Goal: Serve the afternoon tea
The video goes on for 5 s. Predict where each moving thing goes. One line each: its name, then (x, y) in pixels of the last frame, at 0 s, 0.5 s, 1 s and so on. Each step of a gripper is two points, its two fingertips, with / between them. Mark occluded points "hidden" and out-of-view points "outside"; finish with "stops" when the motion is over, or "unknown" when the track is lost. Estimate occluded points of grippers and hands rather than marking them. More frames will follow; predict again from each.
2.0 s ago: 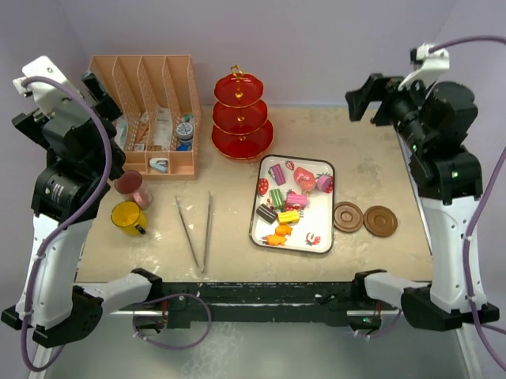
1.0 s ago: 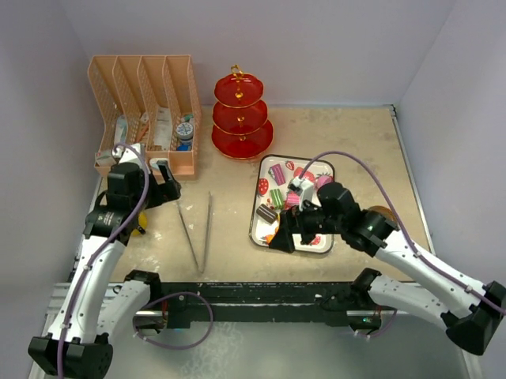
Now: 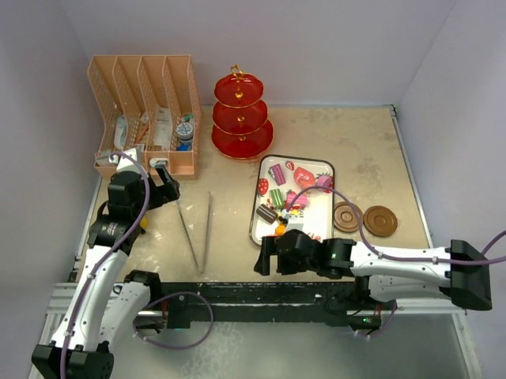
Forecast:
white strawberry-print tray: (293, 204) (293, 204) (294, 191) (295, 186) (295, 186) (301, 180) (312, 169) (315, 165) stops
light brown wooden coaster: (347, 217) (347, 217) (348, 216) (348, 216) (348, 217) (352, 217) (357, 219) (357, 219) (357, 219) hidden (357, 219)
dark brown wooden coaster: (380, 221) (380, 221) (381, 221) (381, 221) (382, 221) (385, 222) (391, 223) (391, 223) hidden (391, 223) (391, 223)
purple striped cake: (277, 174) (277, 174) (277, 163) (280, 156) (280, 156) (285, 151) (291, 143) (293, 141) hidden (293, 141) (293, 141)
green striped cake: (277, 198) (277, 198) (278, 186) (280, 179) (280, 179) (285, 173) (293, 167) hidden (297, 163) stops
chocolate striped cake: (266, 213) (266, 213) (269, 201) (270, 193) hidden hidden hidden hidden (291, 178) stops
yellow striped cake: (289, 216) (289, 216) (291, 202) (292, 196) (292, 196) (297, 190) (307, 182) hidden (312, 177) stops
pink striped cake: (296, 200) (296, 200) (297, 186) (299, 180) (299, 180) (304, 175) (313, 165) (315, 162) hidden (315, 162) (315, 162)
small orange fish pastry: (283, 231) hidden hidden (286, 210) hidden hidden hidden hidden (310, 189) stops
orange fish pastry: (275, 240) (275, 240) (279, 225) (279, 218) hidden hidden hidden (304, 199) stops
round coral cupcake: (308, 183) (308, 183) (307, 170) (309, 165) (309, 165) (314, 159) (320, 149) (322, 146) hidden hidden hidden
round pink cupcake: (324, 182) (324, 182) (323, 168) (325, 164) (325, 164) (329, 158) (335, 147) (337, 143) hidden (337, 143) (337, 143)
robot's right gripper: (256, 268)/(280, 265) (256, 252)/(279, 257) (266, 226)/(286, 237) (265, 218)/(286, 226) (235, 225)/(256, 224) (238, 215)/(260, 216) (255, 204)/(278, 207) (251, 172)/(273, 172) (228, 88)/(254, 86) (220, 77)/(246, 68) (220, 79)/(242, 69)

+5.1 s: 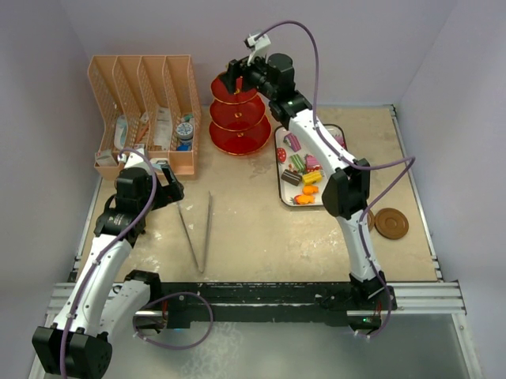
red three-tier cake stand: (238, 113) (237, 115) (237, 116) (234, 124) (233, 145) (231, 163) stops
robot's left gripper: (156, 194)/(182, 186) (156, 194)/(182, 186) (156, 194)/(182, 186) (156, 195)/(182, 186) (157, 195)/(183, 187) (156, 194)/(182, 186) (152, 195)/(178, 186) (146, 199)/(173, 188) (141, 200)/(168, 188) (115, 206)/(141, 186) (108, 209)/(134, 188)
robot's right gripper: (219, 77)/(238, 67) (224, 74)/(233, 68) (226, 75)/(232, 71) (231, 82)/(231, 82) (226, 119)/(226, 119) (223, 130)/(235, 123) (268, 141)/(286, 135) (264, 205)/(280, 202) (237, 234)/(255, 227) (187, 251)/(207, 241) (186, 255)/(205, 245)

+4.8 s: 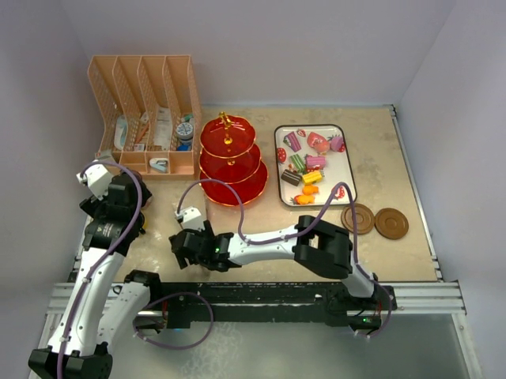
metal tongs: (196, 236) (209, 235) (215, 236) (215, 236) (216, 236) (237, 248) (237, 248) (231, 244) (225, 241) (218, 240) (211, 241)
robot's left gripper: (108, 209)/(134, 188) (108, 209)/(134, 188) (109, 209)/(134, 188) (109, 209)/(135, 188) (109, 209)/(134, 188) (109, 209)/(135, 188) (112, 209)/(138, 188) (153, 226)/(174, 206) (183, 235)/(198, 218) (194, 239)/(203, 226) (195, 233)/(199, 224)
robot's right gripper: (181, 254)/(202, 244) (204, 257)/(219, 249) (214, 262)/(233, 245) (217, 255)/(234, 237) (222, 254)/(233, 242) (250, 267)/(259, 257) (246, 269)/(259, 253) (244, 262)/(252, 252) (226, 253)/(236, 244) (219, 253)/(229, 245) (207, 254)/(219, 249)

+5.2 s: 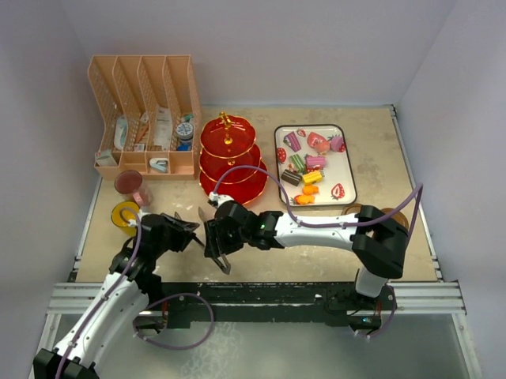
metal tongs: (209, 241) (209, 239) (208, 237) (208, 235) (208, 233) (219, 219) (249, 185) (284, 154) (304, 173) (318, 186) (326, 170)
robot's left gripper: (195, 232)/(198, 225) (195, 231)/(196, 226) (195, 231)/(196, 226) (194, 233)/(196, 224) (170, 232)/(179, 210) (128, 216)/(142, 193) (108, 208)/(125, 184) (109, 203)/(131, 182) (123, 193)/(152, 179) stops
robot's right gripper: (206, 254)/(218, 249) (203, 253)/(217, 249) (198, 255)/(214, 249) (199, 256)/(212, 251) (203, 250)/(215, 244) (210, 240)/(218, 232) (236, 215)/(243, 210) (284, 157)/(295, 155) (313, 166)/(324, 165) (311, 200)/(321, 200) (328, 175)/(337, 176)

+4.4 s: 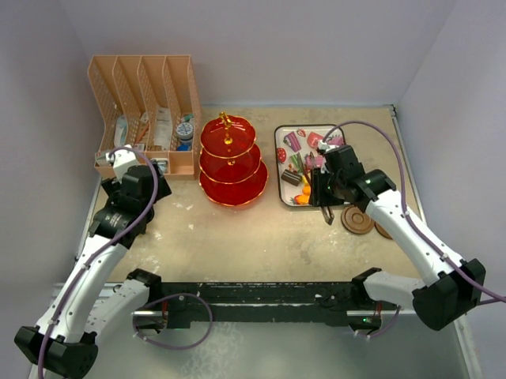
metal tongs: (317, 188) (325, 172) (334, 157) (333, 160) (332, 166) (332, 166) (333, 166) (333, 166) (341, 163) (342, 162) (344, 157)
robot's right gripper: (311, 201)/(321, 200) (329, 176)/(338, 178) (325, 168)/(332, 169) (335, 166)/(342, 169) (324, 179)/(331, 182) (322, 176)/(329, 180) (323, 176)/(331, 180) (323, 178)/(329, 181) (332, 172)/(337, 174) (333, 174)/(339, 177) (333, 168)/(339, 170)

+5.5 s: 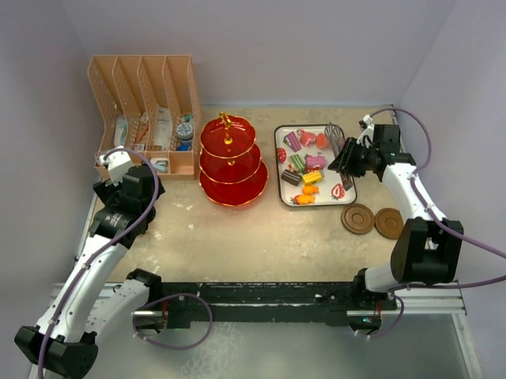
metal tongs: (341, 156) (341, 146) (339, 148) (338, 152) (336, 157) (335, 159) (338, 164) (347, 166) (339, 179) (332, 179) (333, 179)
round coral cupcake: (322, 141) (322, 141) (322, 141) (322, 141) (322, 141) (321, 142) (321, 144) hidden hidden hidden (326, 168)
robot's left gripper: (117, 195)/(148, 181) (123, 195)/(154, 182) (125, 196)/(156, 184) (127, 196)/(157, 185) (127, 196)/(157, 185) (128, 196)/(158, 185) (128, 196)/(158, 185) (129, 196)/(159, 185) stops
robot's right gripper: (330, 167)/(336, 169) (330, 158)/(337, 160) (328, 165)/(335, 167) (329, 163)/(337, 165) (325, 170)/(333, 172) (329, 168)/(334, 169) (329, 172)/(335, 173) (346, 185)/(352, 185) (337, 199)/(345, 198) (328, 198)/(340, 197) (329, 194)/(335, 194)

